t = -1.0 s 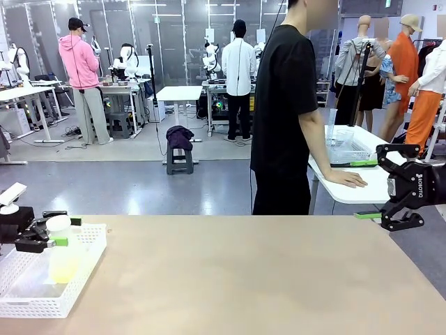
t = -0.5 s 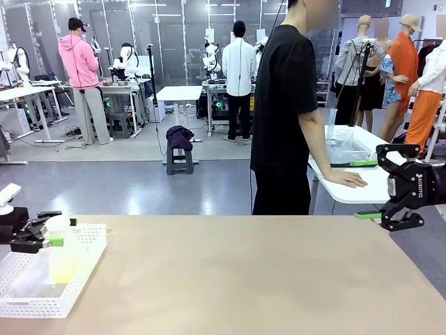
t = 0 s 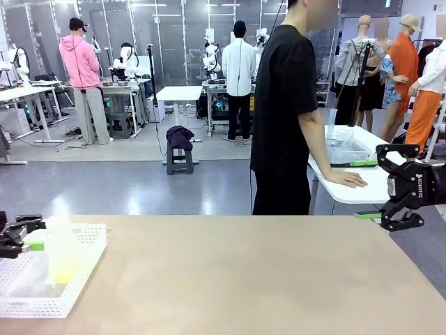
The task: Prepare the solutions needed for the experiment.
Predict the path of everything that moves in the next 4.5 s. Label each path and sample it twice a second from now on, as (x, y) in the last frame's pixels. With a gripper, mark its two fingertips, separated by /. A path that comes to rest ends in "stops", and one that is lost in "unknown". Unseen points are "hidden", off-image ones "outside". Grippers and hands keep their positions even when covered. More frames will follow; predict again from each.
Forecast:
robot's left gripper: (42, 248)/(56, 227) (6, 228)/(17, 205) (13, 173)/(23, 146) (31, 162)/(50, 139) (14, 157)/(49, 146) (9, 158)/(47, 149) (8, 158)/(54, 181) (56, 167)/(80, 207) stops

